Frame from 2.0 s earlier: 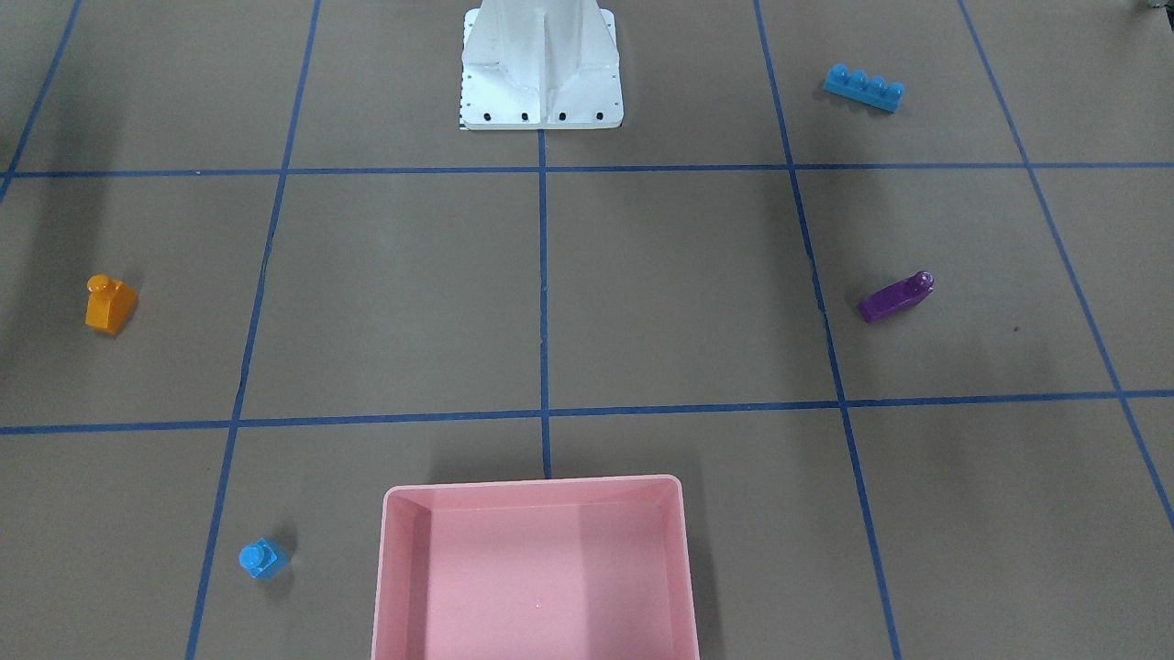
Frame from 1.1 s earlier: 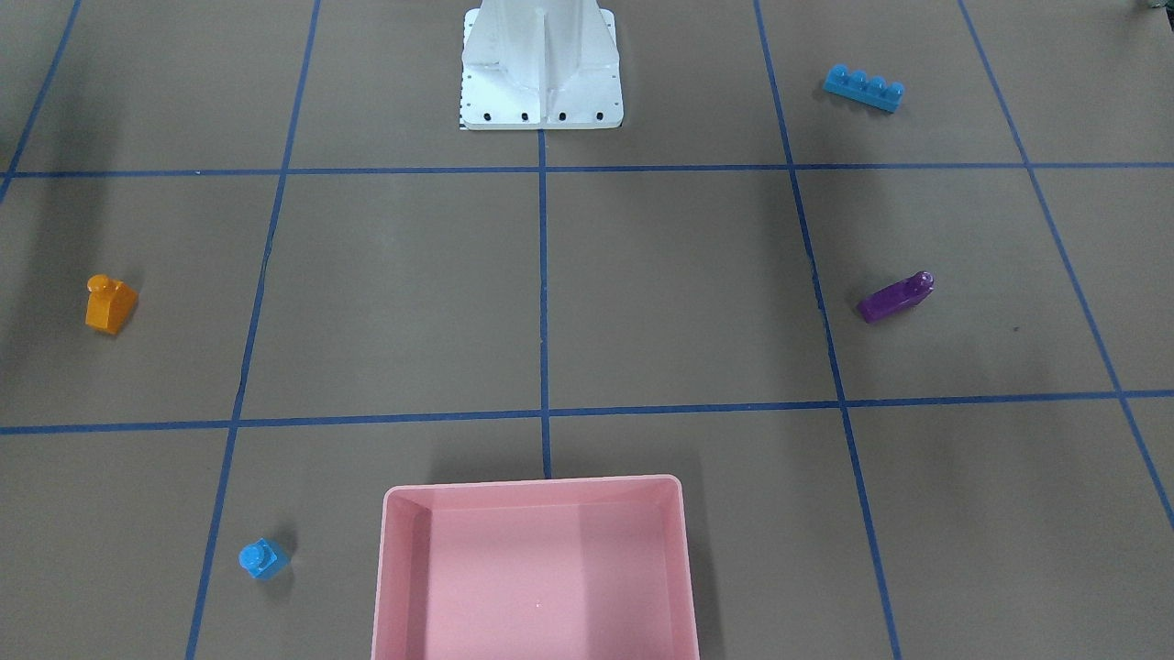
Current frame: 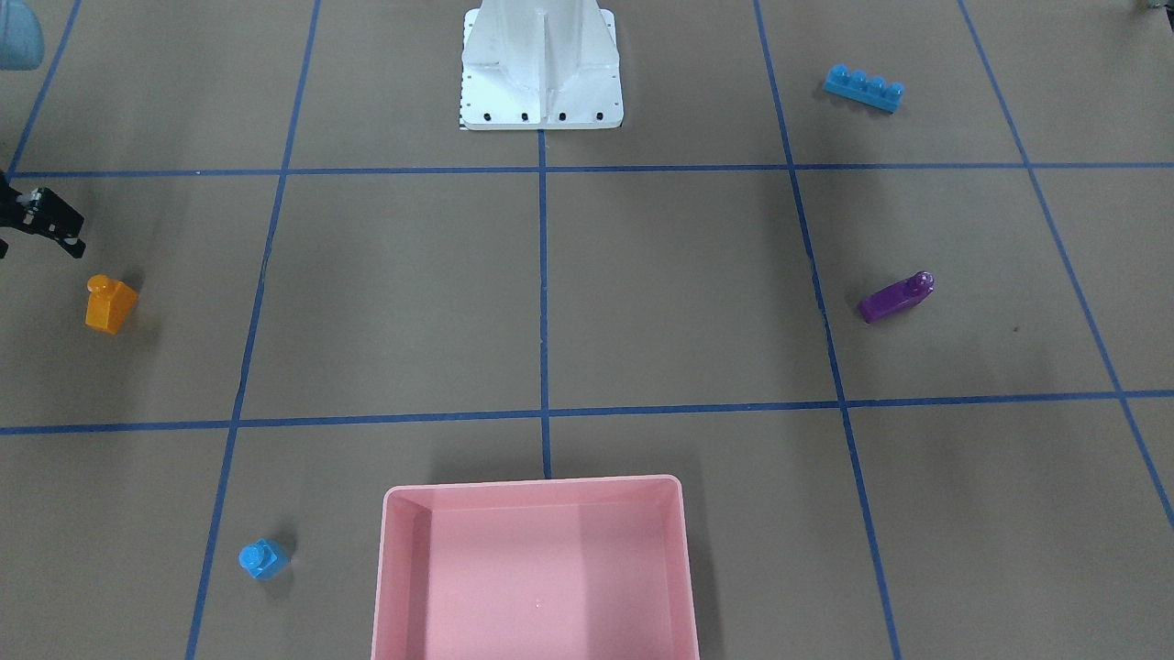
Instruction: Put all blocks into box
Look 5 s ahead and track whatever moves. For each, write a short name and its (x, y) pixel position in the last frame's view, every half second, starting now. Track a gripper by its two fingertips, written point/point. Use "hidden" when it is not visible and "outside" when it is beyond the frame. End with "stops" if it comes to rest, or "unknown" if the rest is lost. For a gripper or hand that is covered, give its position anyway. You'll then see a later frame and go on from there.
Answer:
orange block: (110, 304) (114, 306) (119, 309) (139, 319) (182, 340) (224, 361) (310, 448) (398, 540) (438, 580) (466, 605) (477, 610)
robot's right gripper: (84, 259)/(14, 260) (136, 296)/(68, 294) (141, 306)/(79, 303) (141, 311)/(117, 309) (166, 319)/(142, 319) (231, 360)/(203, 360) (339, 429)/(307, 427) (418, 538)/(384, 535) (452, 593)/(419, 590) (474, 592)/(403, 587) (445, 606)/(353, 606)

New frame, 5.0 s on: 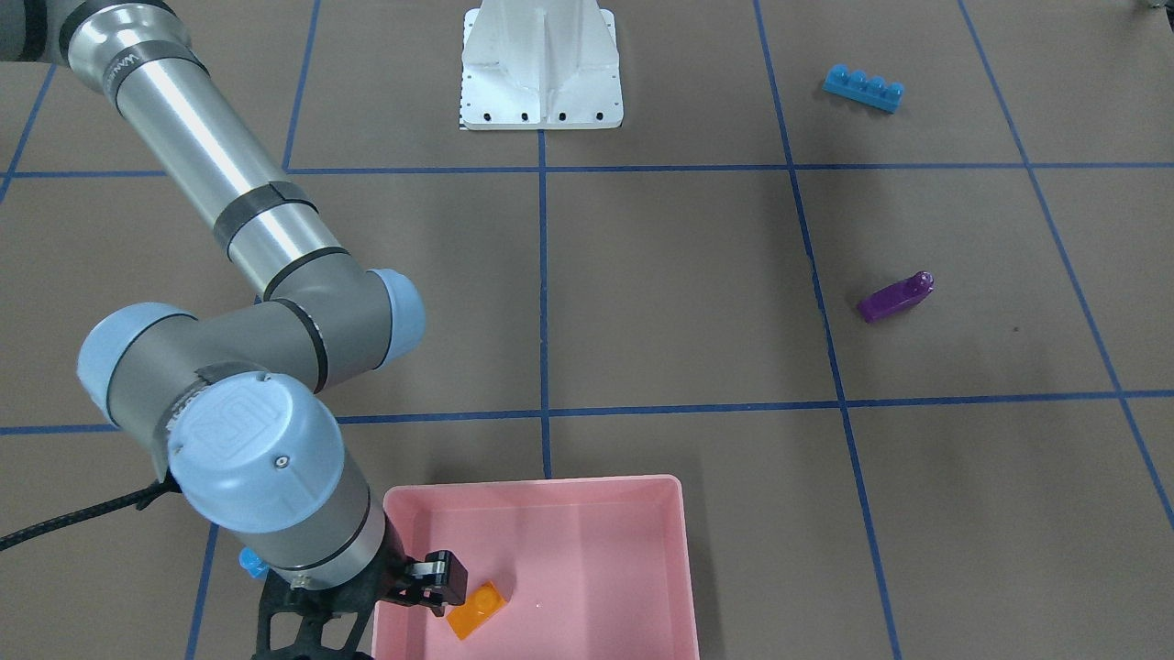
orange block: (477, 610) (477, 610) (477, 610) (477, 610) (477, 610) (477, 610) (477, 610) (486, 614) (503, 620) stops
small blue block: (262, 559) hidden hidden hidden (262, 559) (294, 578) (339, 605) (383, 599) hidden hidden (503, 532)
robot's left gripper: outside outside outside outside outside outside outside outside outside outside (1132, 238)/(1070, 203)
robot's right gripper: (442, 606)/(350, 607) (336, 601)/(246, 628) (282, 567)/(203, 605) (300, 548)/(227, 586) (291, 553)/(256, 571) (290, 577)/(261, 589) (364, 610)/(332, 611) (419, 604)/(387, 602) (453, 593)/(373, 590) (392, 522)/(302, 523) (223, 407)/(138, 415)

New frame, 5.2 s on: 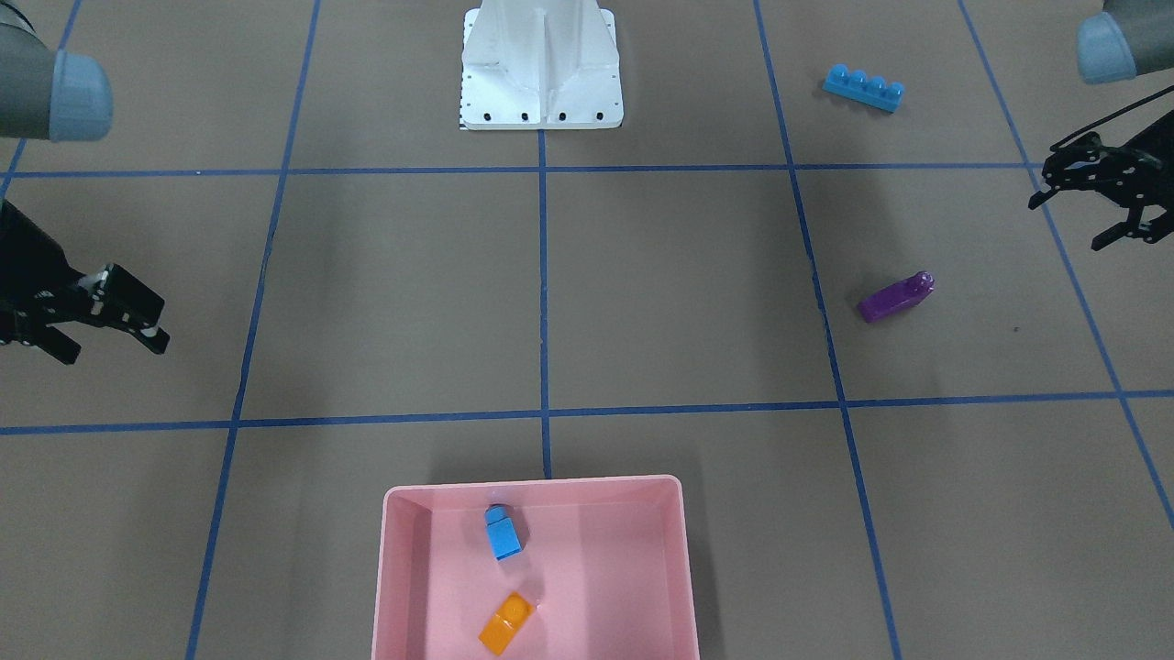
purple block: (895, 297) (895, 297) (895, 297) (895, 297) (895, 297) (896, 297) (899, 301) (902, 304) (874, 313) (839, 323) (773, 389)
robot's left gripper: (1091, 245)/(1032, 208) (986, 266)/(932, 229) (951, 277)/(900, 239) (940, 295)/(890, 256) (941, 303)/(894, 265) (929, 304)/(895, 276) (929, 303)/(897, 278) (924, 299)/(904, 283) (925, 293)/(906, 280) (860, 298)/(838, 293) (754, 340)/(728, 341)
robot's right gripper: (169, 353)/(86, 363) (76, 213)/outside (53, 176)/outside stops

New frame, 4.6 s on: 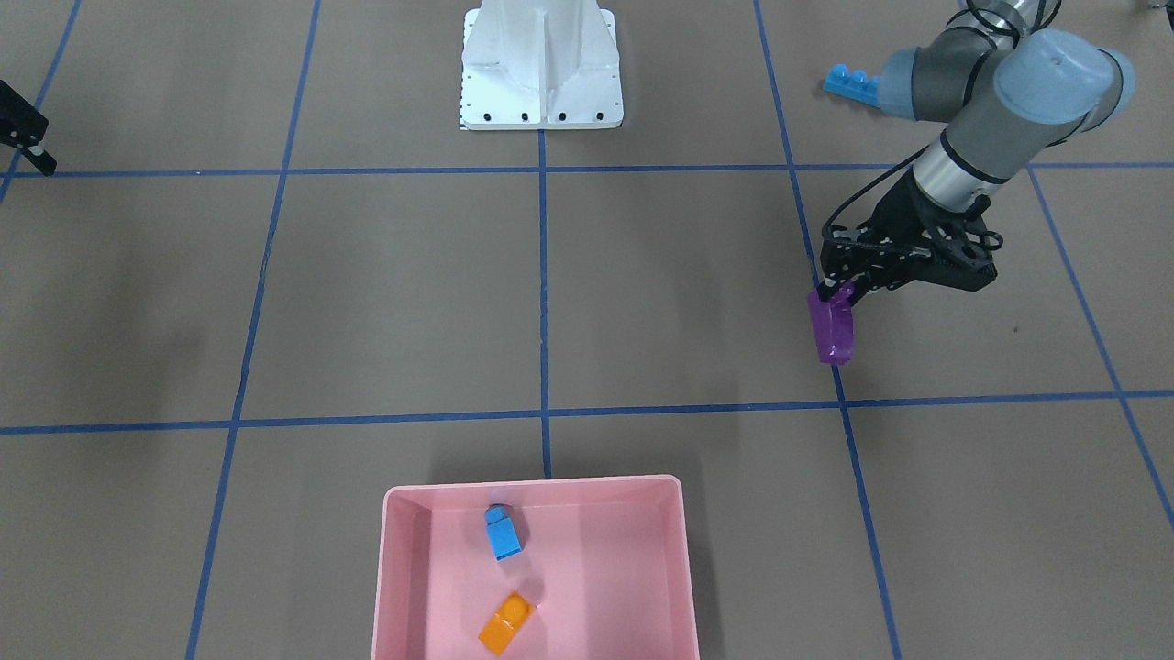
purple block: (833, 325) (760, 402) (688, 479) (624, 546) (616, 546) (608, 546) stops
robot's left gripper: (842, 303)/(820, 299) (732, 357)/(706, 359) (631, 452)/(604, 462) (628, 515)/(599, 527) (631, 495)/(557, 515) (720, 420)/(645, 424) (883, 337)/(813, 325) (1003, 316)/(932, 295) (1057, 306)/(986, 282) stops
robot's right gripper: (54, 177)/outside (54, 177)/outside (54, 177)/outside (54, 176)/outside (53, 176)/outside (36, 163)/outside (4, 138)/outside outside outside outside outside

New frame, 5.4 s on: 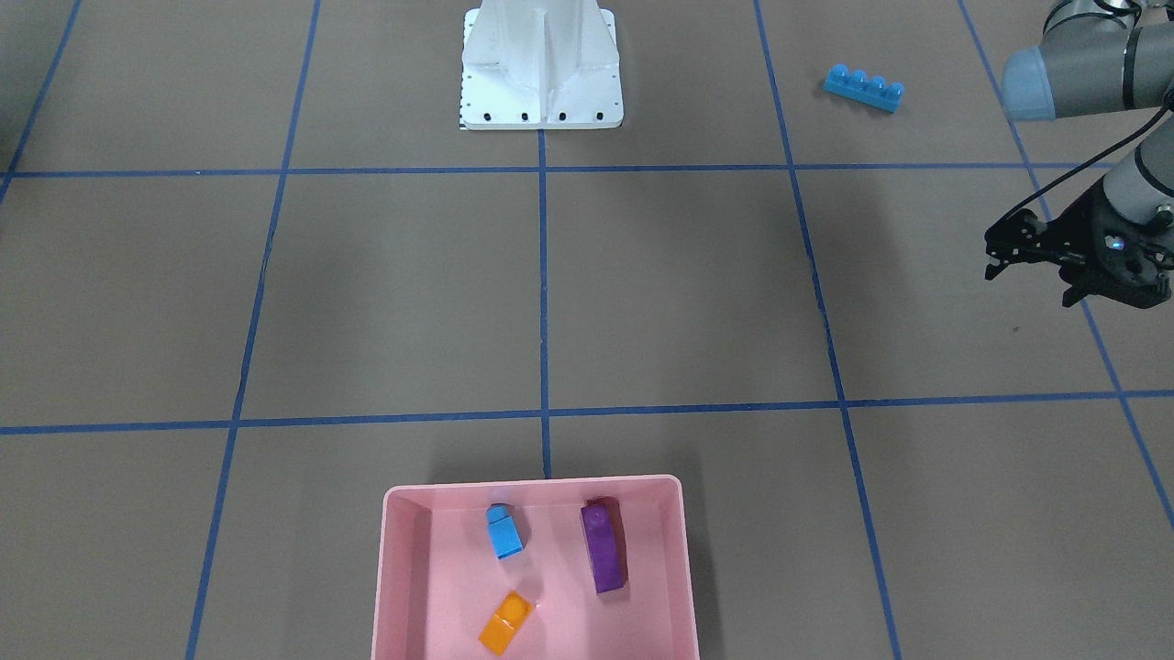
green block: hidden hidden (4, 235) (33, 313) (75, 424) (233, 498) (345, 539) (418, 563) (436, 565) (451, 566) (451, 566)
robot's left gripper: (1061, 301)/(990, 276) (1061, 300)/(989, 275) (1059, 300)/(988, 275) (1058, 301)/(987, 275) (1056, 301)/(985, 277) (1055, 302)/(984, 278) (1054, 303)/(983, 279) (1055, 303)/(983, 279) (1054, 303)/(983, 279) (1056, 298)/(985, 275) (1063, 276)/(995, 252)
robot's right gripper: outside outside (7, 210)/outside (26, 306)/outside (97, 429)/(64, 435) (260, 503)/(225, 504) (396, 552)/(362, 553) (432, 560)/(400, 560) (449, 557)/(371, 557) (396, 516)/(308, 515) (253, 363)/(161, 366)

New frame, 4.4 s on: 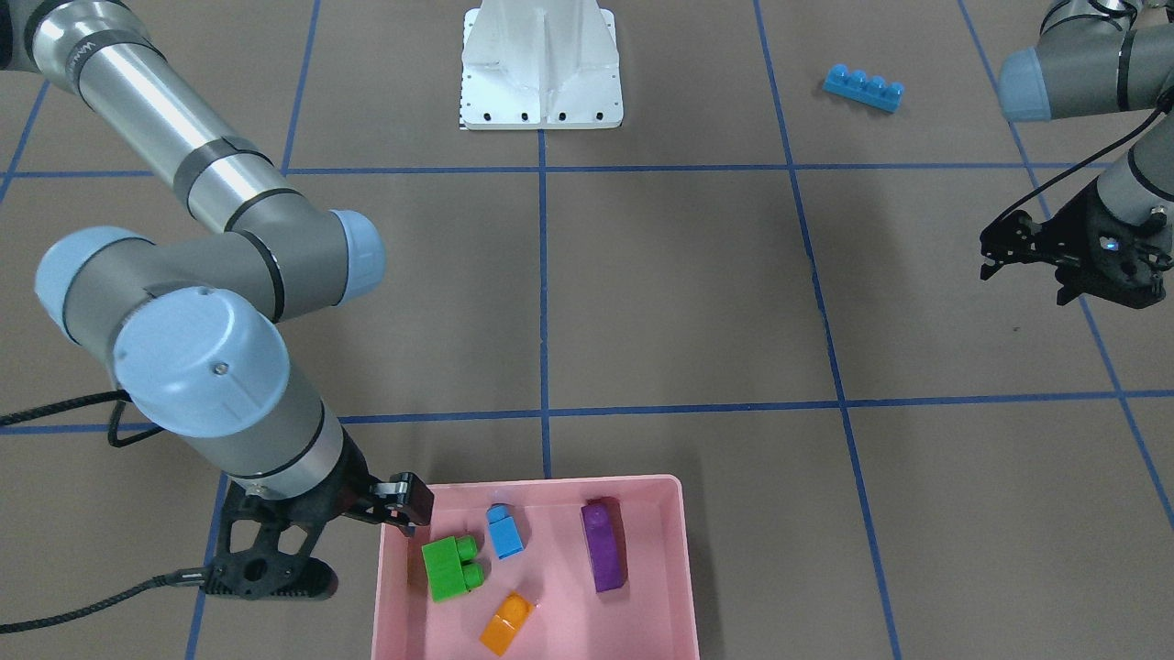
robot's left gripper: (1056, 299)/(985, 276) (1061, 281)/(992, 257) (1034, 241)/(973, 217) (976, 183)/(924, 156) (939, 137)/(892, 106) (919, 118)/(879, 85) (900, 106)/(867, 69) (893, 100)/(863, 63) (888, 100)/(859, 62) (888, 104)/(860, 69) (887, 109)/(859, 75)
robot's right gripper: (409, 527)/(321, 526) (273, 384)/(181, 387) (136, 234)/(42, 239) (59, 148)/outside (27, 126)/outside (2, 114)/outside stops

